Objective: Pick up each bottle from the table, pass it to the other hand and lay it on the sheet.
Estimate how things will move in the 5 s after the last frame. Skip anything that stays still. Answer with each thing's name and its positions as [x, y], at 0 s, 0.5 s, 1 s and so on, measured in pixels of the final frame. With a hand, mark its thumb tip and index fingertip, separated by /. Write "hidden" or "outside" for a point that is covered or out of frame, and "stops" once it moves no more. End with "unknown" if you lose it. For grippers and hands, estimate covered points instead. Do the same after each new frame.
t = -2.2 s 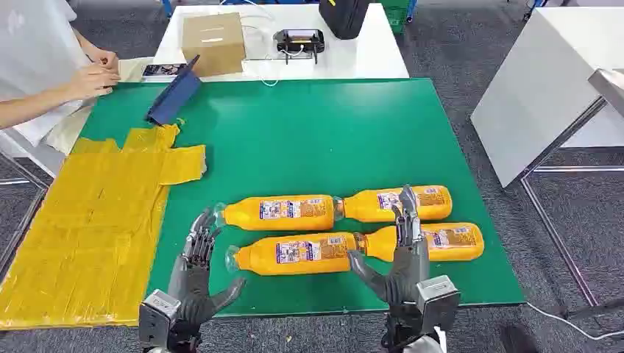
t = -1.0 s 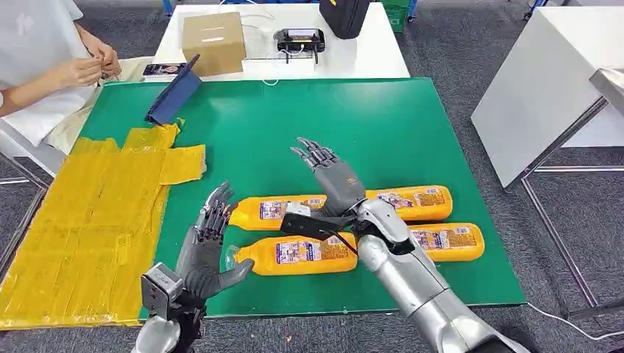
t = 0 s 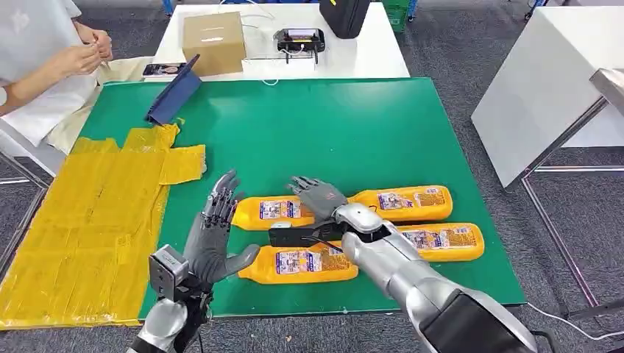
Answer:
orange detergent bottle: [277, 213] [281, 212] [285, 211] [292, 201] [301, 184] [310, 168] [256, 208] [219, 205] [193, 172] [168, 139] [125, 189]
left robot hand: [257, 248]/[234, 172] [260, 248]/[238, 172] [263, 248]/[242, 172] [262, 247]/[240, 171] [259, 246]/[235, 167] [256, 246]/[229, 164] [261, 247]/[234, 161] [247, 226]/[224, 146] [222, 191]/[205, 124] [196, 155]/[185, 101] [160, 200]/[149, 161]
right robot hand: [297, 226]/[289, 186] [303, 227]/[293, 188] [310, 229]/[298, 190] [308, 229]/[309, 190] [302, 230]/[323, 188] [296, 230]/[337, 185] [259, 263]/[279, 205] [262, 265]/[289, 198] [293, 248]/[344, 174] [324, 230]/[399, 149] [354, 227]/[437, 146]
human hand on the right: [97, 40]/[103, 48] [97, 39]/[103, 48] [97, 38]/[103, 49] [97, 34]/[102, 46] [96, 29]/[99, 41] [95, 23]/[97, 36] [102, 35]/[107, 46] [117, 41]/[124, 51] [138, 45]/[146, 54] [158, 48]/[168, 56] [161, 48]/[173, 56]
second person's hand: outside outside outside outside outside outside outside outside outside [614, 166]/[586, 132] [573, 209]/[538, 185]

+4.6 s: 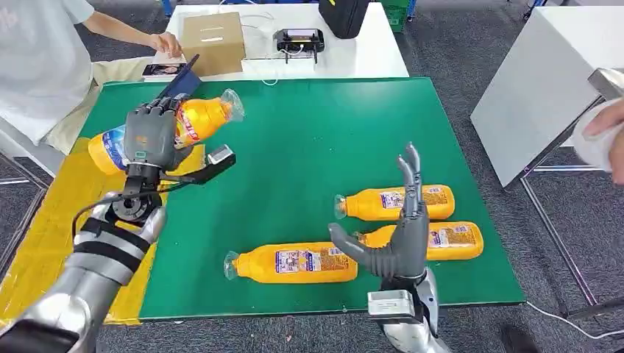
orange detergent bottle: [163, 133] [115, 203] [111, 211] [117, 218] stops
orange detergent bottle: [398, 204] [398, 204] [398, 204] [398, 204] [398, 204] [398, 204] [398, 203] [395, 201] [383, 194] [391, 152] [297, 164]
left robot hand: [191, 148]/[181, 97] [152, 213]/[141, 176] [156, 211]/[135, 176] [181, 195]/[154, 145] [196, 196]/[153, 137] [211, 197]/[152, 129] [220, 200]/[167, 130] [228, 201]/[176, 127] [234, 208]/[185, 134] [243, 227]/[205, 149] [252, 230]/[217, 150]
right robot hand: [331, 226]/[410, 144] [360, 227]/[444, 146] [355, 224]/[431, 142] [347, 199]/[373, 131] [368, 203]/[383, 150] [388, 208]/[392, 169] [402, 217]/[404, 178] [405, 218]/[405, 181] [396, 215]/[397, 177] [391, 184]/[417, 140] [303, 201]/[323, 153]
human hand on the left: outside outside outside outside outside outside outside outside [57, 36]/[63, 41] [79, 55]/[85, 59] [86, 81]/[94, 87]
human hand on the right: [162, 49]/[173, 57] [161, 48]/[173, 56] [162, 51]/[175, 58] [162, 49]/[175, 57] [163, 48]/[175, 56] [164, 48]/[176, 56] [163, 49]/[176, 56] [163, 50]/[175, 57] [140, 48]/[156, 52] [103, 51]/[112, 59] [92, 51]/[101, 57]
second person's hand: [614, 166]/[586, 132] [563, 220]/[526, 198] outside outside outside outside outside outside outside outside outside

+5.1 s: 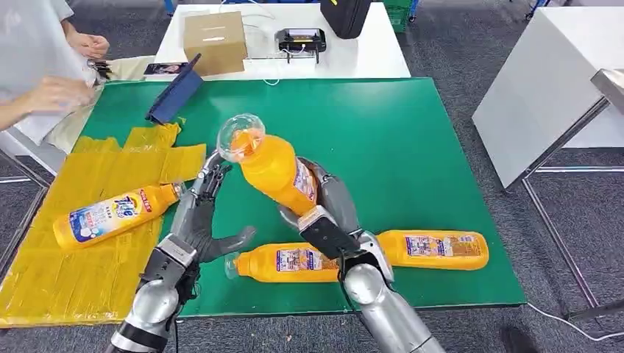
orange detergent bottle: [117, 217] [103, 212] [59, 78] [110, 66] stops
orange detergent bottle: [273, 170] [216, 205] [218, 207] [216, 195] [154, 151] [118, 190] [121, 210] stops
orange detergent bottle: [293, 262] [293, 262] [293, 262] [293, 262] [293, 262] [293, 262] [293, 261] [294, 258] [294, 255] [294, 253] [298, 248]
left robot hand: [253, 229]/[219, 149] [252, 228]/[221, 138] [254, 229]/[240, 159] [253, 203]/[235, 164] [189, 166]/[180, 120] [154, 197]/[146, 163] [165, 200]/[147, 168] [177, 196]/[152, 148] [189, 192]/[156, 126] [199, 188]/[160, 108] [199, 200]/[159, 115]
right robot hand: [281, 208]/[298, 158] [244, 247]/[237, 184] [244, 246]/[228, 177] [235, 254]/[247, 180] [256, 249]/[253, 183] [256, 267]/[240, 206] [268, 271]/[252, 210] [276, 275]/[261, 218] [284, 280]/[269, 226] [291, 284]/[275, 232] [295, 273]/[281, 227]
human hand on the left: [86, 86]/[95, 93] [86, 191]/[75, 220] [78, 95]/[103, 106] [115, 88]/[135, 99] [45, 28]/[53, 34] outside outside outside outside outside [19, 10]/[23, 16]
human hand on the right: [92, 51]/[100, 56] [99, 60]/[108, 67] [103, 60]/[119, 61] outside outside outside outside outside outside outside outside

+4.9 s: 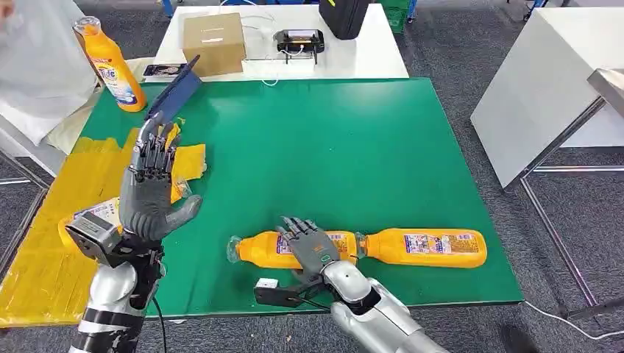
orange detergent bottle: [122, 215] [122, 215] [122, 215] [122, 215] [116, 211] [104, 191] [96, 131] [87, 71] [86, 58] stops
orange detergent bottle: [294, 250] [315, 240] [334, 214] [360, 174] [333, 177] [236, 213] [234, 214] [232, 215] [212, 200] [190, 189] [153, 202]
orange detergent bottle: [422, 248] [441, 249] [454, 250] stops
left robot hand: [199, 198]/[159, 113] [197, 206]/[159, 123] [204, 216]/[170, 134] [235, 236]/[215, 154] [261, 248]/[255, 169] [263, 240]/[258, 164] [261, 240]/[252, 173] [260, 240]/[245, 182] [241, 214]/[225, 168] [214, 208]/[204, 160] [181, 216]/[174, 174]
right robot hand: [292, 275]/[277, 228] [308, 263]/[299, 220] [323, 234]/[325, 191] [345, 197]/[373, 152] [326, 209]/[361, 159] [253, 254]/[256, 189] [250, 255]/[251, 191] [246, 255]/[246, 192] [279, 244]/[340, 184] [320, 228]/[377, 168] [355, 243]/[379, 183]
human hand on the left: [10, 5]/[14, 10] [57, 31]/[62, 40] [82, 57]/[84, 69] [91, 118]/[98, 133] [102, 178]/[110, 202] [87, 164]/[73, 196] [57, 92]/[53, 113] [27, 20]/[33, 30] outside outside outside

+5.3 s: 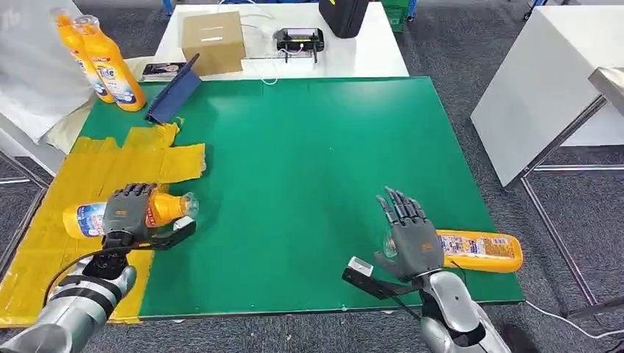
orange detergent bottle: [129, 214] [134, 213] [136, 215] [136, 215] [134, 218] [108, 187] [95, 115] [95, 82] stops
orange detergent bottle: [456, 251] [456, 251] [456, 249] [451, 240] [422, 222] [378, 208] [371, 180] [310, 185] [241, 213] [218, 221] [208, 216]
left robot hand: [161, 222]/[154, 185] [160, 215]/[125, 176] [171, 209]/[118, 156] [186, 213]/[129, 142] [196, 218]/[135, 137] [209, 230]/[157, 147] [245, 253]/[213, 169] [267, 259]/[240, 179] [267, 252]/[240, 170] [260, 246]/[234, 173] [251, 240]/[222, 189]
right robot hand: [376, 256]/[378, 197] [412, 275]/[416, 216] [445, 273]/[459, 216] [459, 262]/[476, 213] [435, 242]/[438, 202] [398, 231]/[402, 187] [384, 209]/[404, 157] [320, 216]/[339, 162] [264, 244]/[263, 192] [250, 256]/[248, 200] [245, 256]/[253, 196]
human hand on the left: outside outside [69, 48]/[76, 55] [73, 68]/[82, 77] [88, 156]/[98, 172] [89, 159]/[86, 190] [87, 115]/[94, 135] [84, 93]/[98, 104] [81, 92]/[92, 101] [83, 99]/[94, 105] [86, 107]/[96, 112]

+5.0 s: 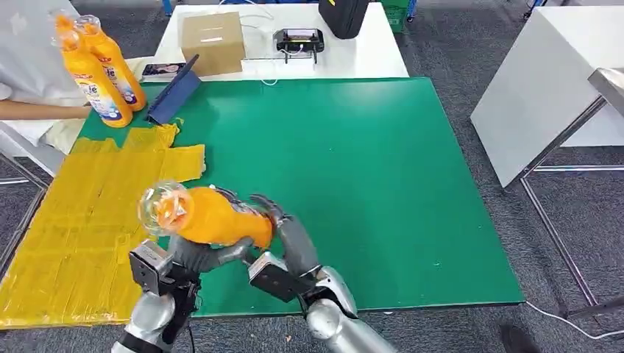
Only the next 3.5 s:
orange detergent bottle: [208, 216] [179, 193] [146, 189] [108, 208] [117, 206] [123, 205] stops
left robot hand: [251, 240]/[222, 189] [209, 207]/[190, 165] [162, 200]/[154, 164] [129, 216]/[118, 180] [144, 205]/[124, 164] [171, 187]/[121, 135] [200, 233]/[162, 171] [229, 278]/[203, 208]
right robot hand: [245, 256]/[253, 196] [311, 239]/[368, 164] [357, 228]/[439, 141] [359, 220]/[440, 134] [359, 223]/[434, 137] [372, 244]/[429, 152] [397, 264]/[435, 174] [423, 285]/[442, 195]
second person's hand: outside outside [592, 262]/[567, 219] [605, 240]/[573, 196] outside outside outside outside

